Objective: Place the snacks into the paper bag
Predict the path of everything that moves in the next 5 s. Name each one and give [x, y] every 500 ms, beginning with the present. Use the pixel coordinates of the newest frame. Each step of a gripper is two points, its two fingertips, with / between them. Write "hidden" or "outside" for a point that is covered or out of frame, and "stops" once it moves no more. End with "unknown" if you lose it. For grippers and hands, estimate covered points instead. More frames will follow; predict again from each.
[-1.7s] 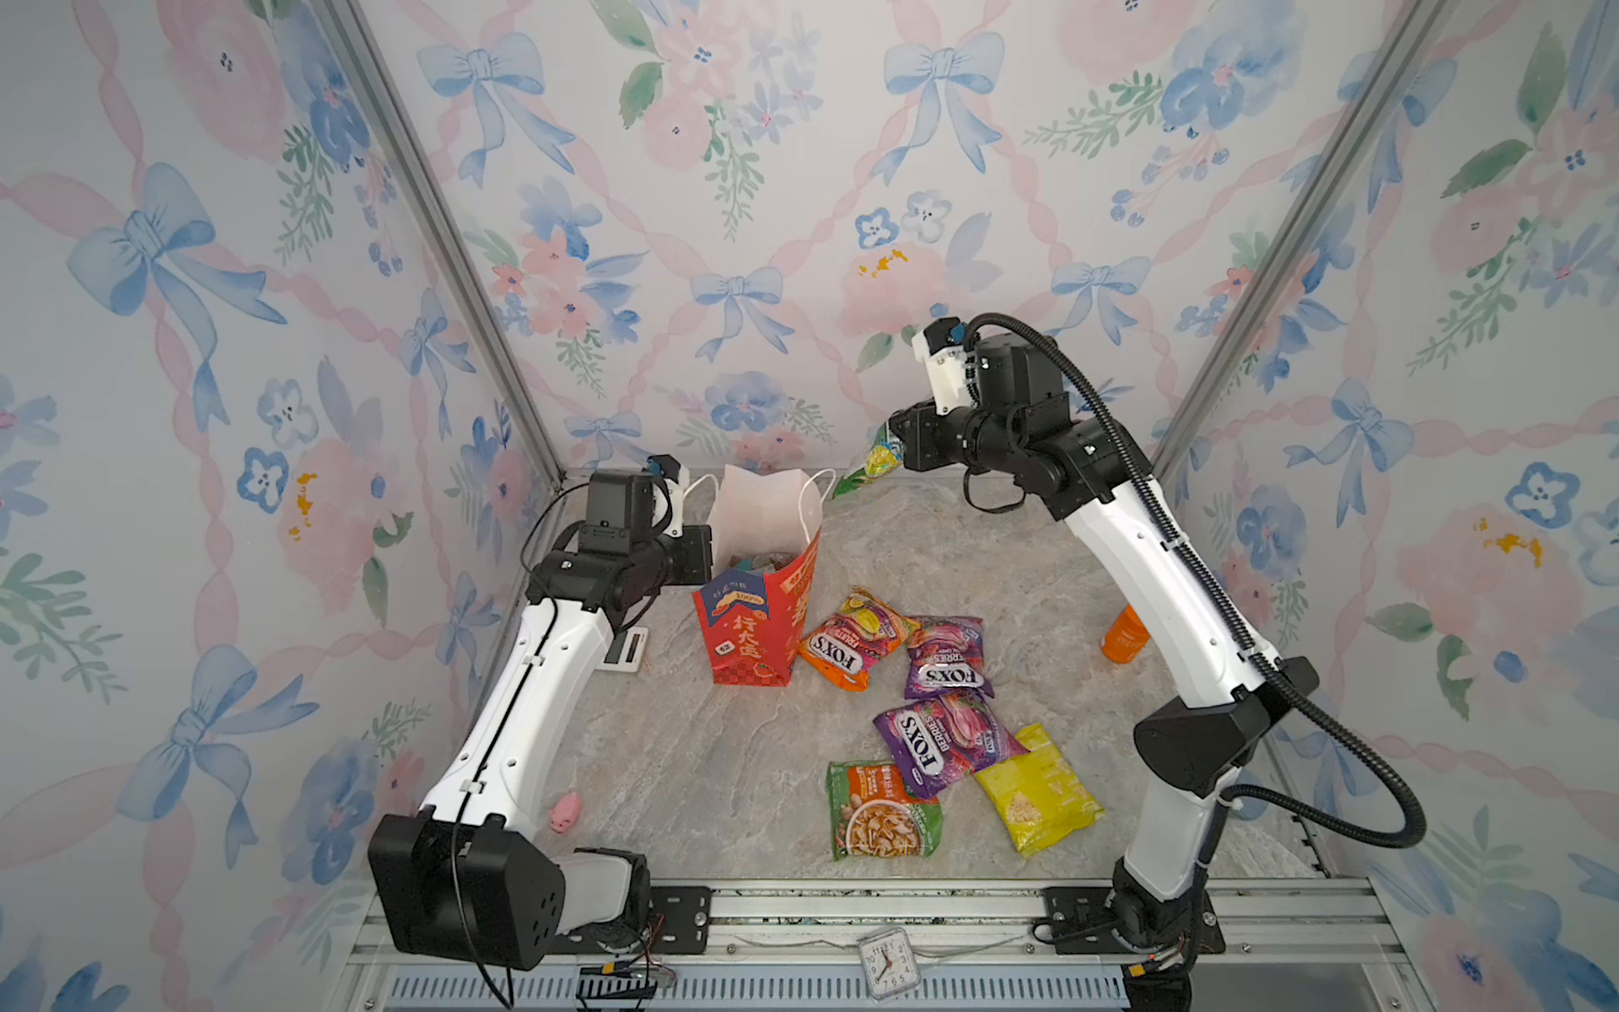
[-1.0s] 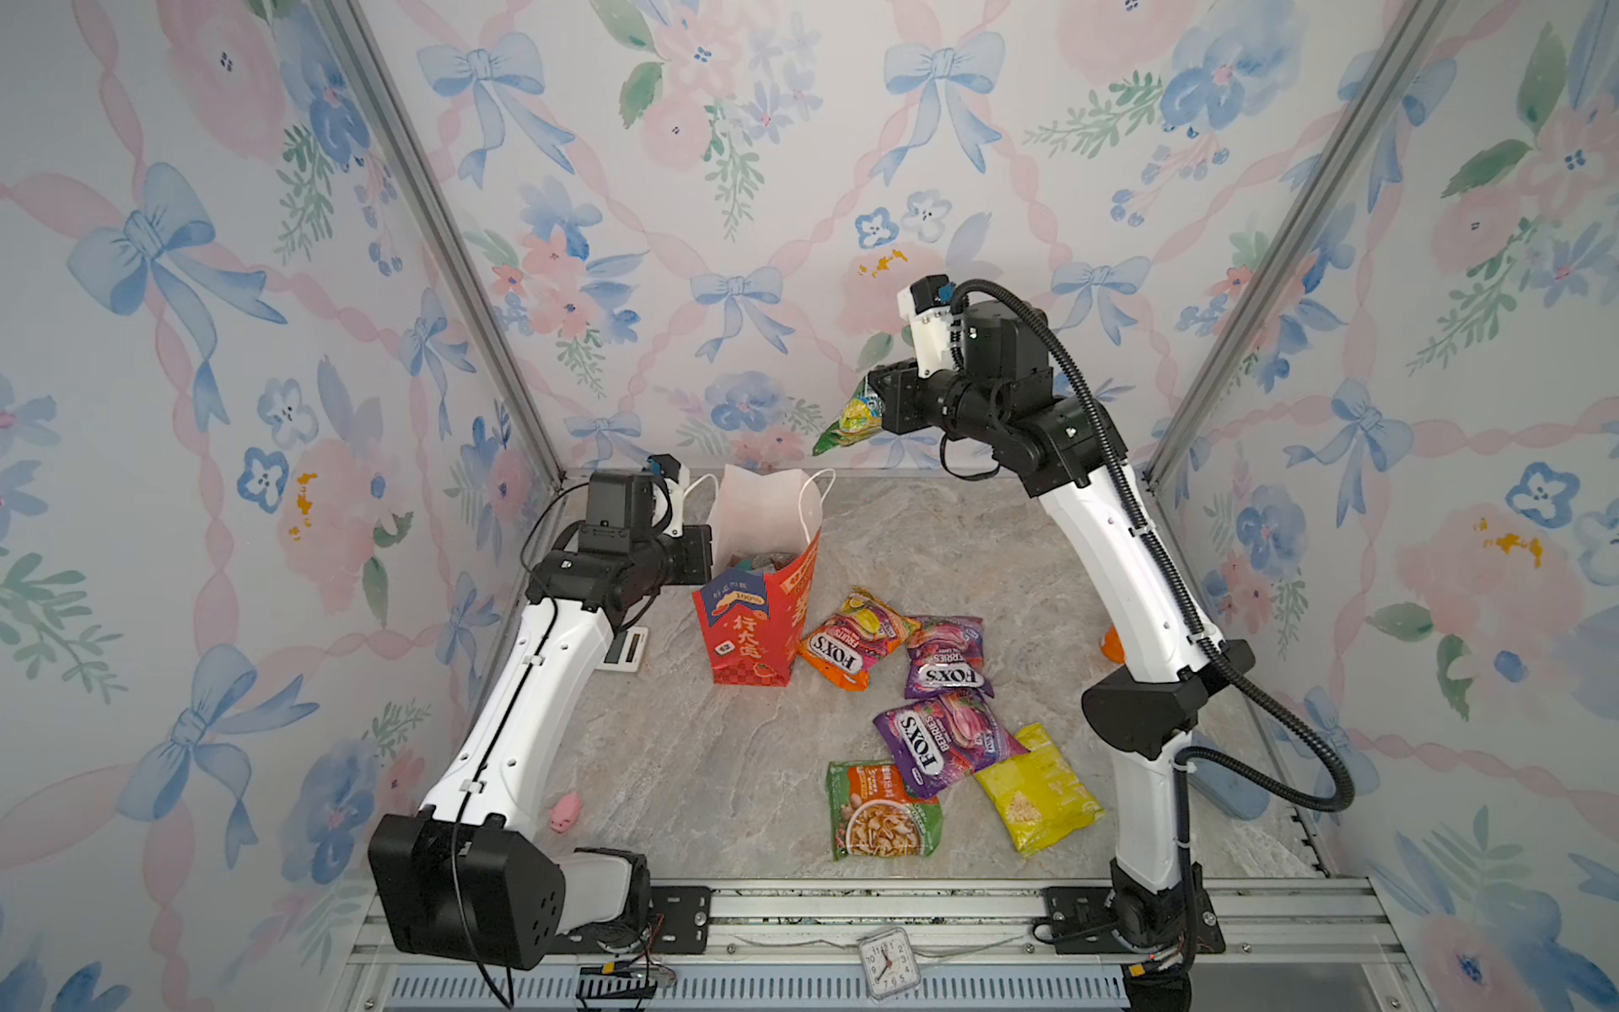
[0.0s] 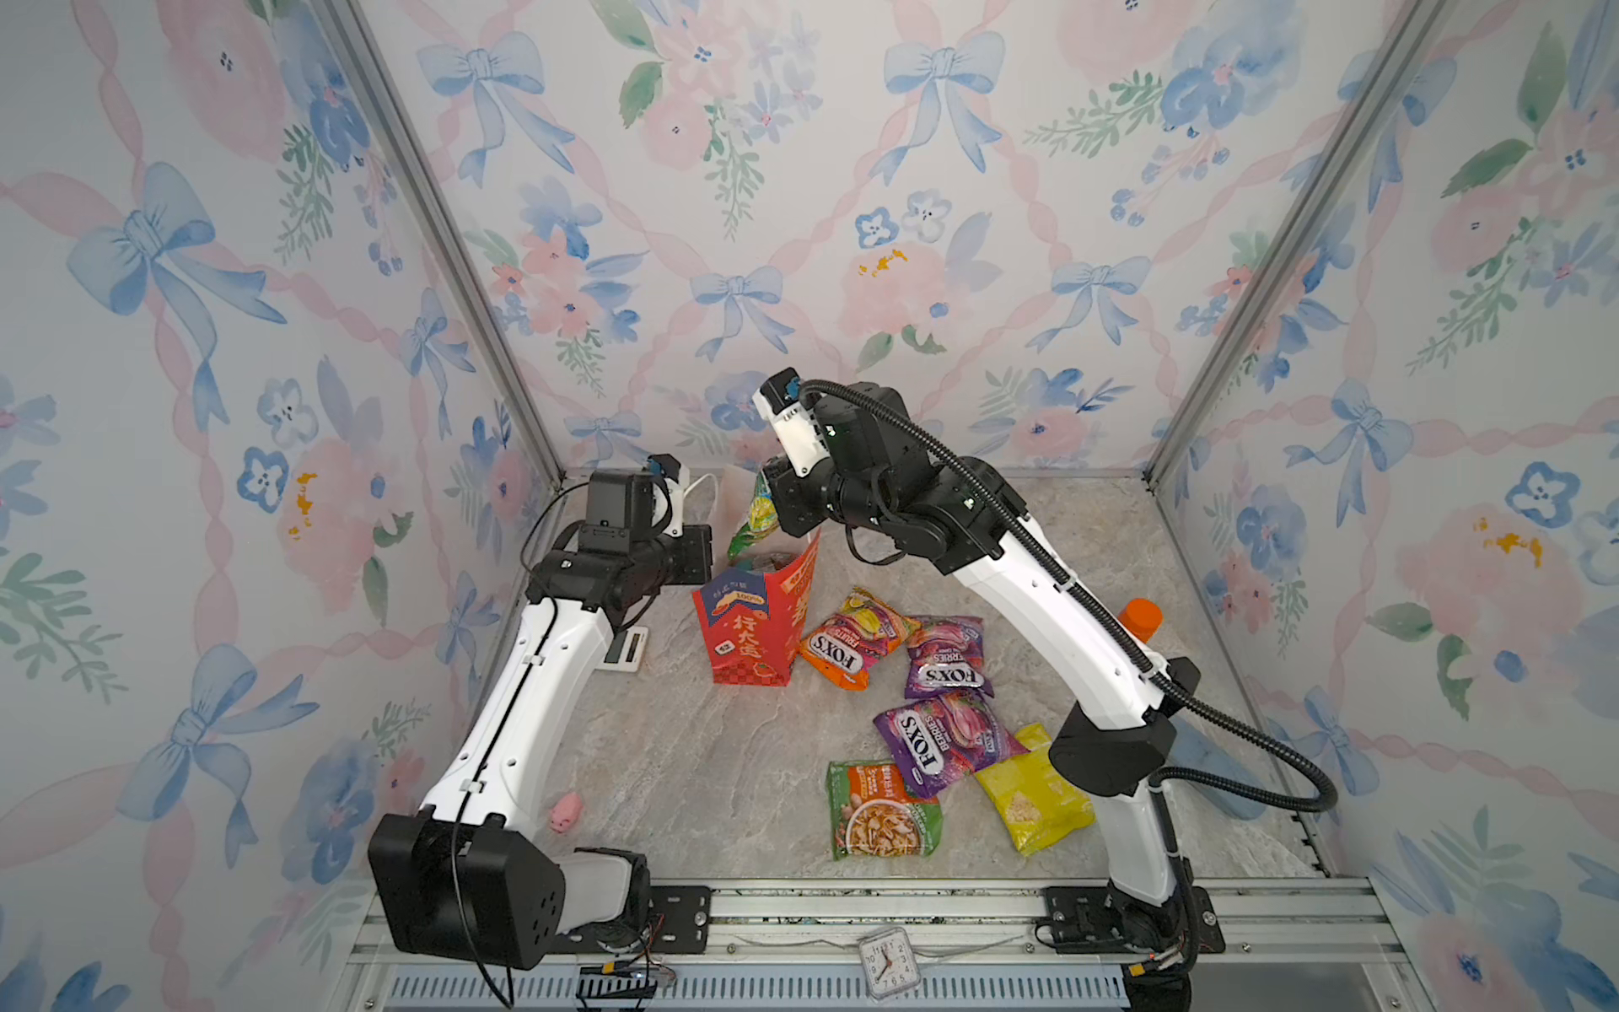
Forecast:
green and yellow snack packet: [759, 519] [765, 538] stops
robot's right gripper: [766, 471]/[768, 470] [777, 492]/[779, 491] [773, 509]/[775, 508] [733, 500]/[777, 474] [731, 472]/[794, 434] [840, 566]/[902, 539] [931, 642]/[991, 649] [947, 651]/[990, 665] [955, 659]/[991, 671] [942, 655]/[973, 660] [951, 656]/[964, 657]

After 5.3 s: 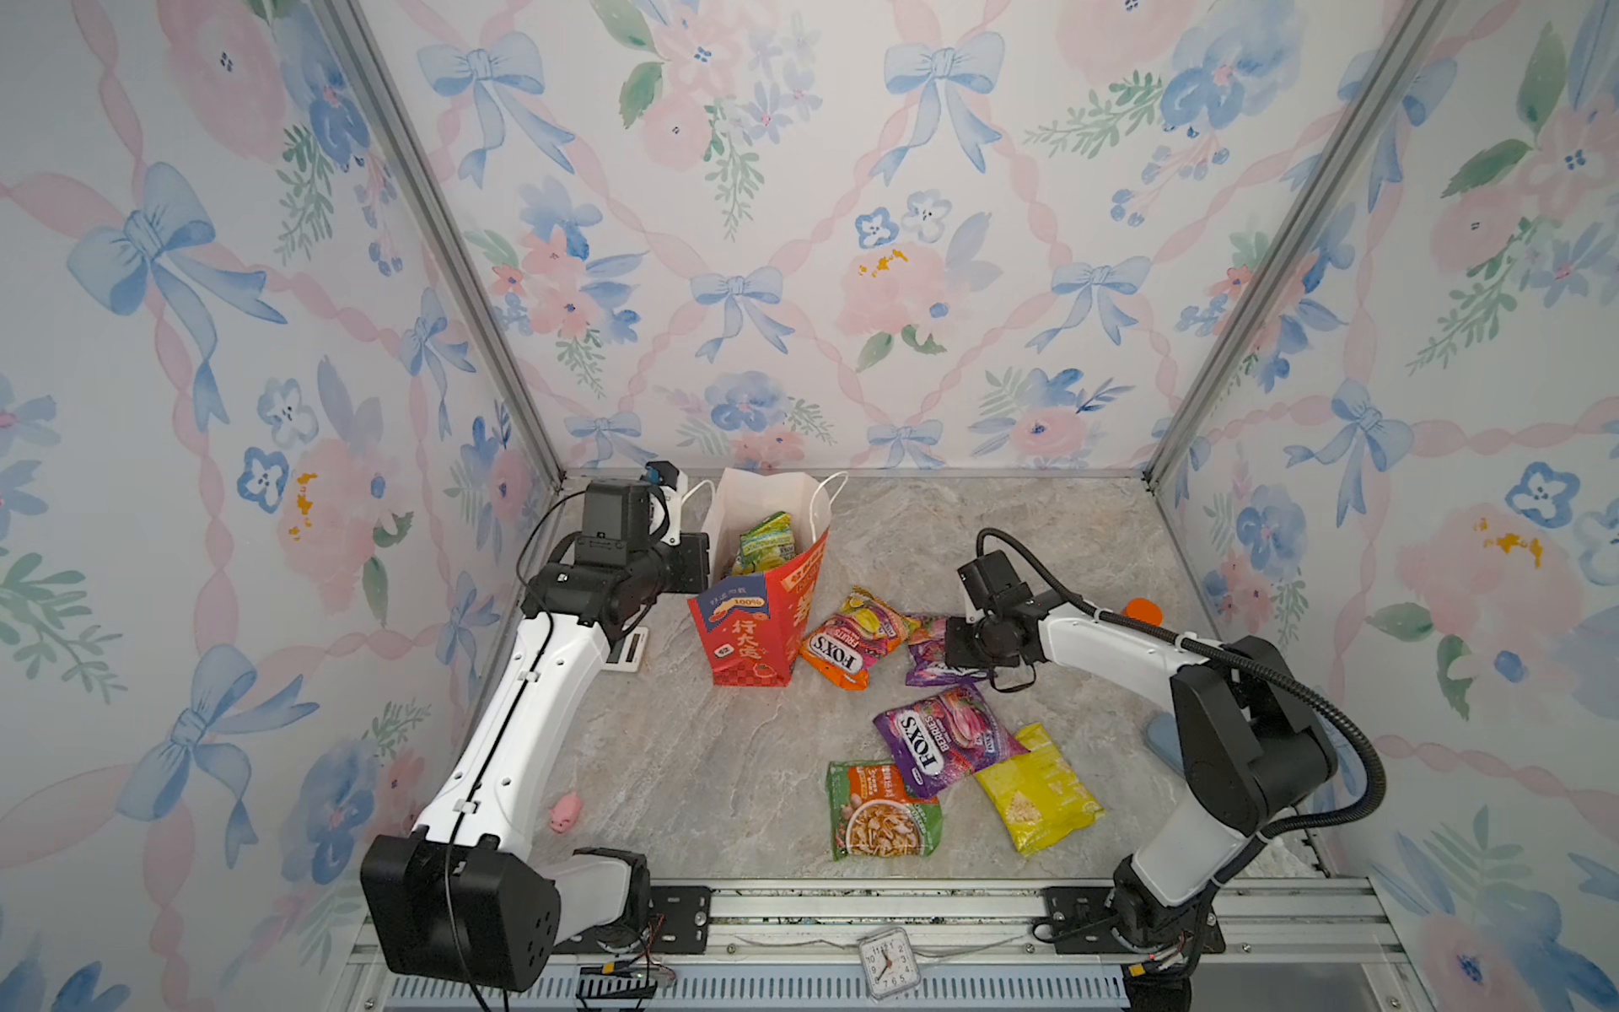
purple Fox's candy packet: [946, 650] [953, 643] [956, 602] [920, 532] [834, 471] [760, 461] [752, 489] [762, 517] [764, 519] [754, 526] [752, 543]
robot's right gripper: [955, 652]/[957, 652] [964, 643]/[966, 643] [974, 603]/[976, 603] [944, 526]/[946, 526] [856, 462]/[858, 462] [767, 448]/[769, 447] [770, 481]/[772, 481] [794, 502]/[795, 501] [791, 508]/[793, 507] [779, 515]/[781, 515] [775, 514]/[777, 514]

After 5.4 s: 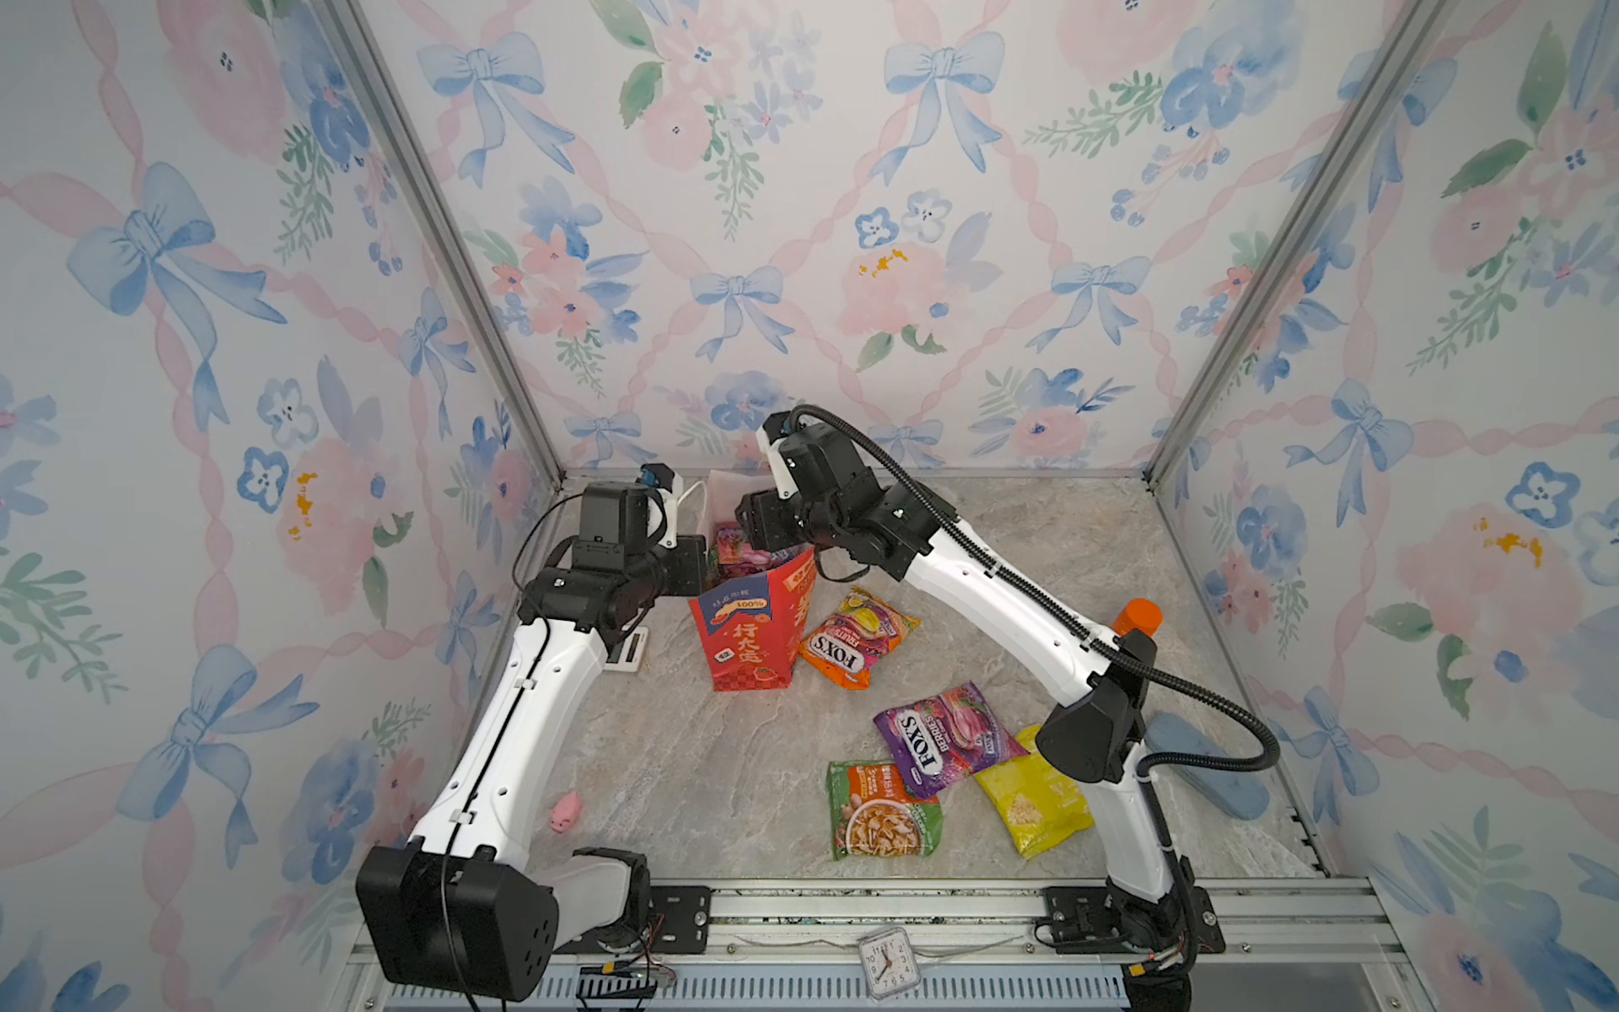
purple Fox's candy packet: [946, 739] [946, 739] [946, 739] [946, 739] [943, 737] [935, 730] [927, 721] [923, 716] [923, 716] [907, 704] [892, 693]
robot's right gripper: [735, 514]/[777, 502] [760, 490]/[825, 469] [874, 616]/[938, 606] [938, 732]/[1001, 746] [931, 752]/[988, 771] [922, 733]/[973, 752] [919, 730]/[965, 751] [923, 722]/[964, 743] [935, 725]/[974, 746] [915, 720]/[947, 739] [925, 721]/[929, 724]

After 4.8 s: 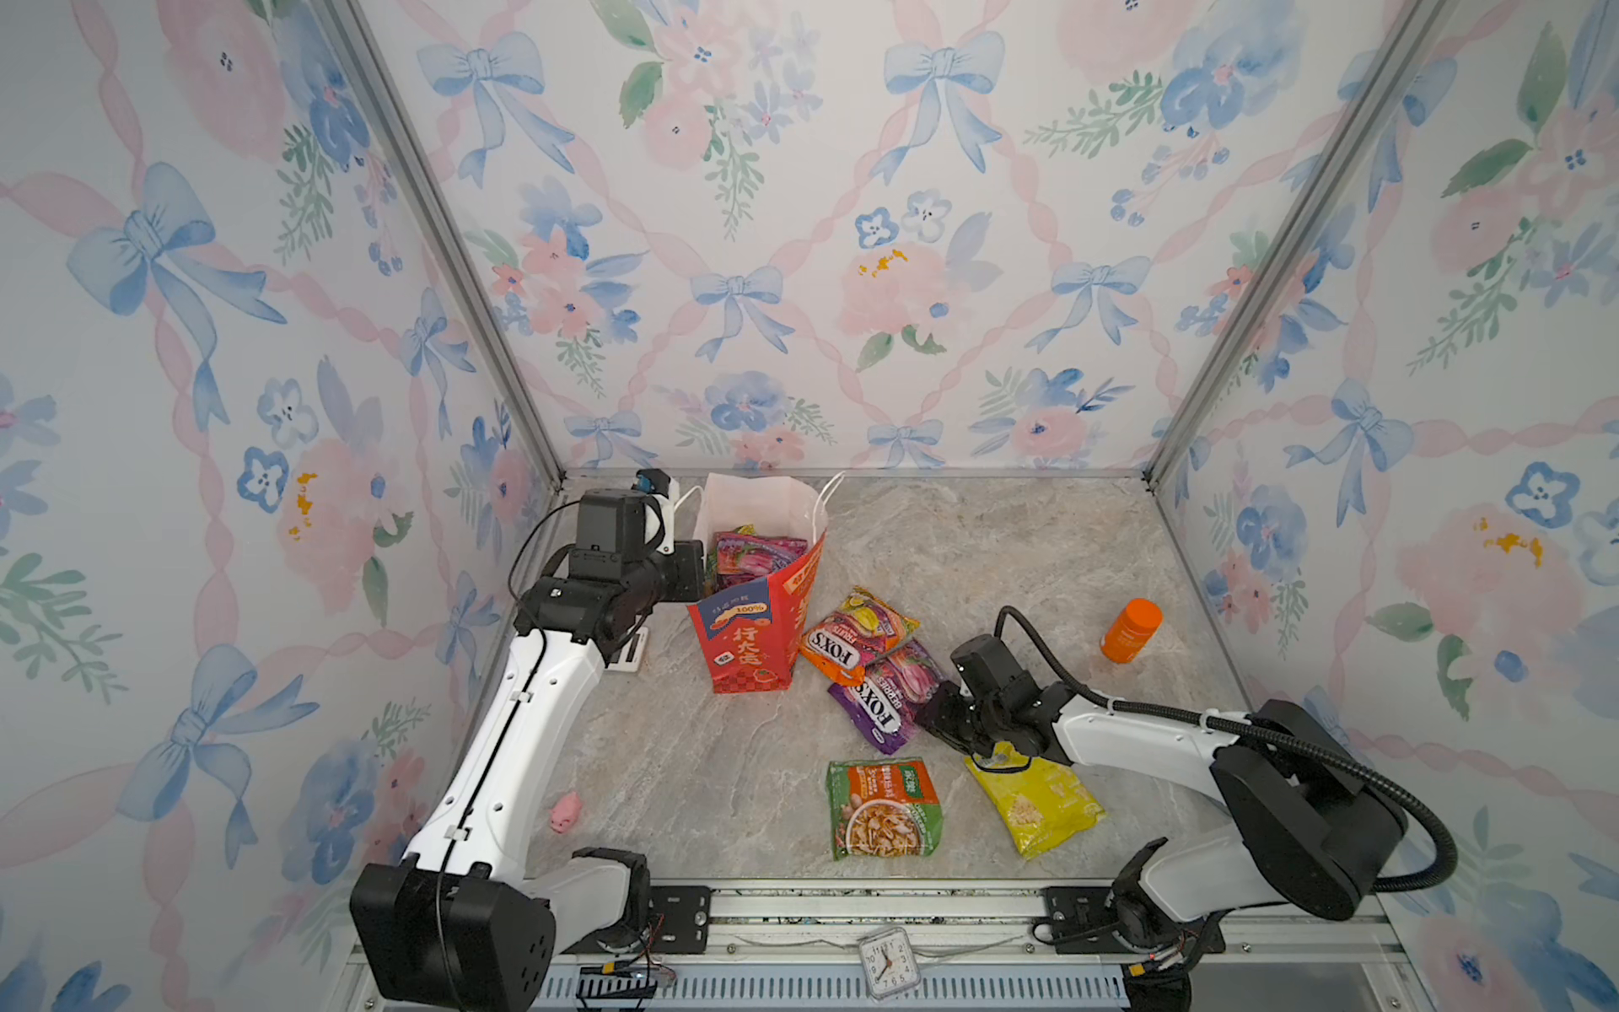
purple Fox's candy packet: [893, 693] [891, 693] [890, 693] [887, 692] [897, 684] [934, 663] [944, 607] [893, 509] [817, 483] [787, 498] [761, 511]
robot's right gripper: [917, 718]/[932, 727] [927, 708]/[943, 718] [930, 698]/[962, 720] [919, 686]/[939, 702] [937, 681]/[938, 682] [954, 645]/[955, 646] [956, 586]/[958, 586] [910, 492]/[911, 492] [834, 465]/[836, 464] [788, 477]/[790, 476] [772, 484]/[773, 484]

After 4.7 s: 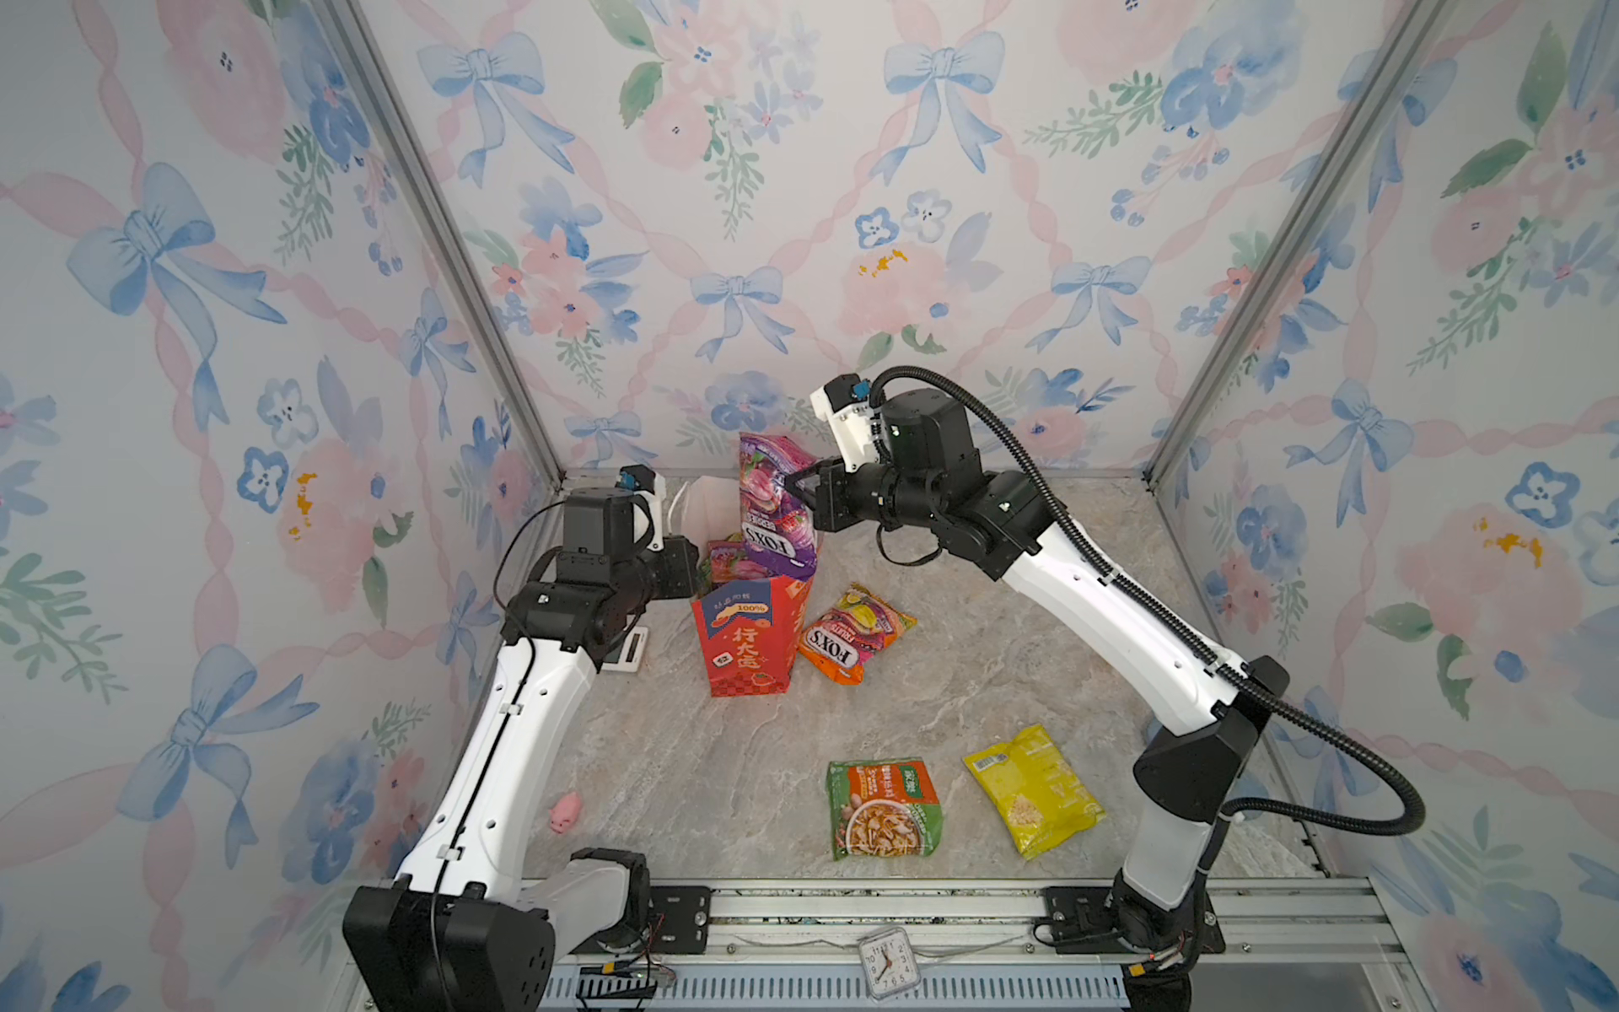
purple Fox's candy packet: [777, 503] [758, 516] [747, 532] [735, 532] stops
robot's right gripper: [788, 481]/[789, 480] [764, 492]/[766, 491] [752, 502]/[753, 502] [738, 501]/[739, 501] [737, 517]/[738, 517] [743, 484]/[772, 478] [753, 510]/[774, 499] [725, 533]/[748, 521] [734, 538]/[759, 525] [769, 505]/[800, 490] [927, 689]/[992, 673]

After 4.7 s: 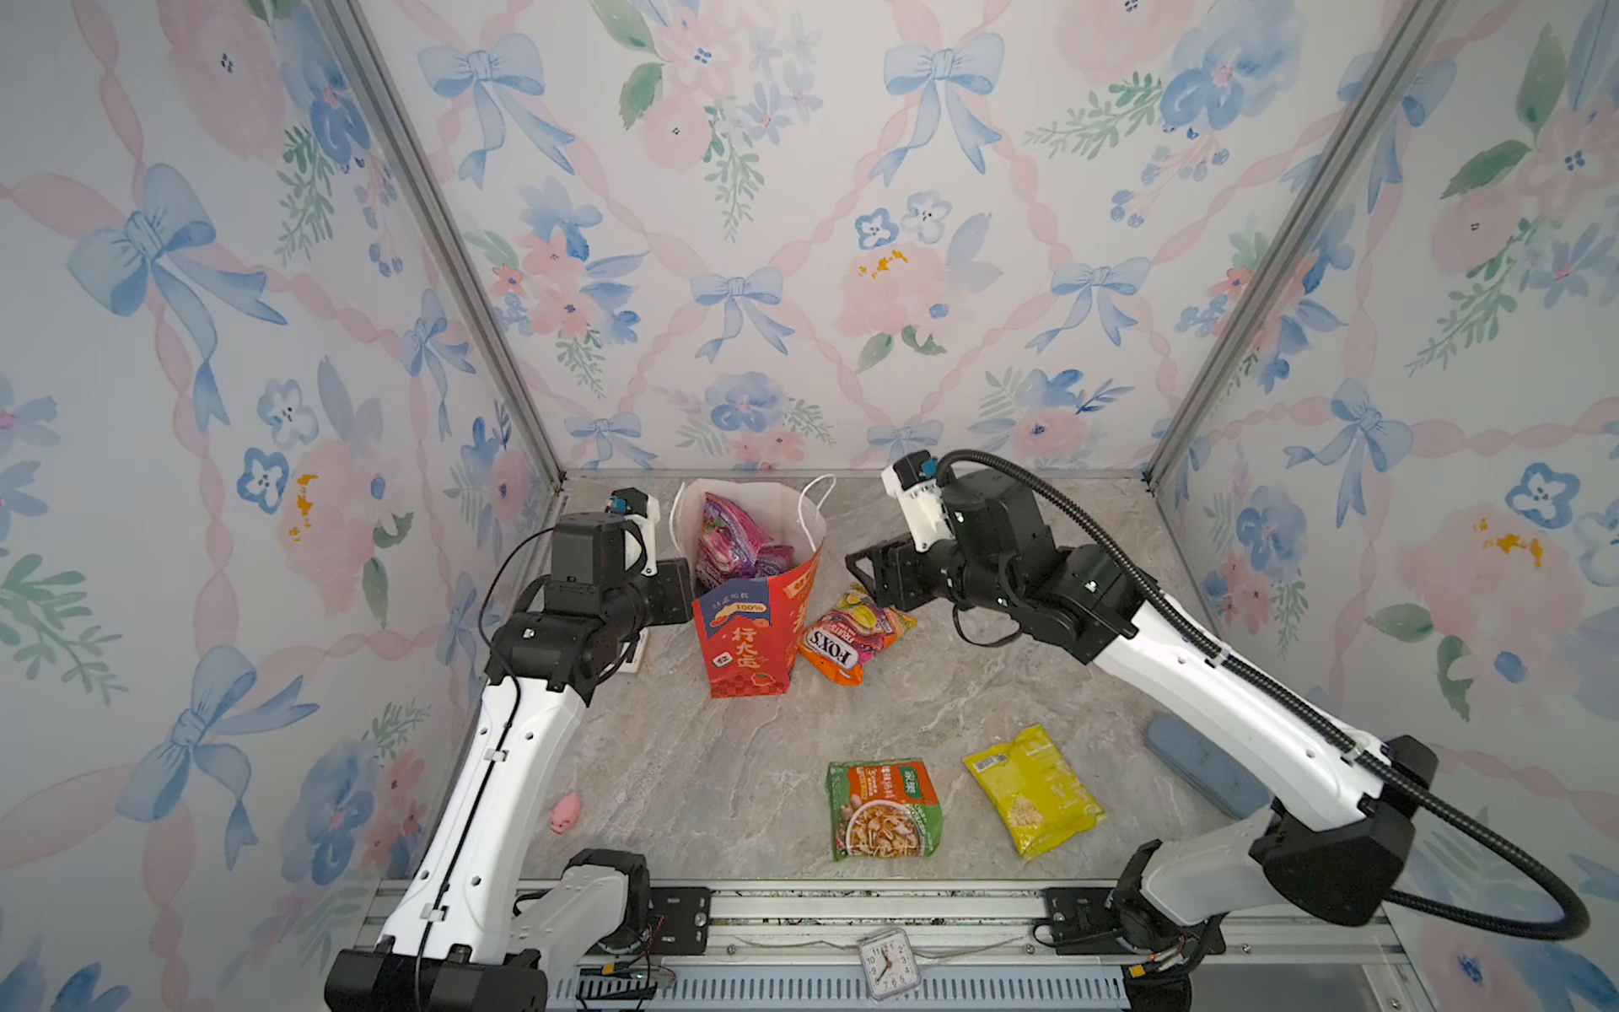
yellow snack packet: [1037, 789] [1037, 789] [1036, 790] [1020, 773] [961, 681] [848, 573] [738, 480] [756, 483] [782, 514] stops
robot's right gripper: [848, 560]/[890, 544] [975, 749]/[1044, 738] [979, 803]/[1041, 792] [1003, 806]/[1028, 801] [970, 727]/[973, 727] [843, 557]/[846, 556] [727, 485]/[729, 484] [759, 489]/[761, 489] [759, 498]/[789, 500] [760, 486]/[791, 476] [759, 514]/[783, 500]

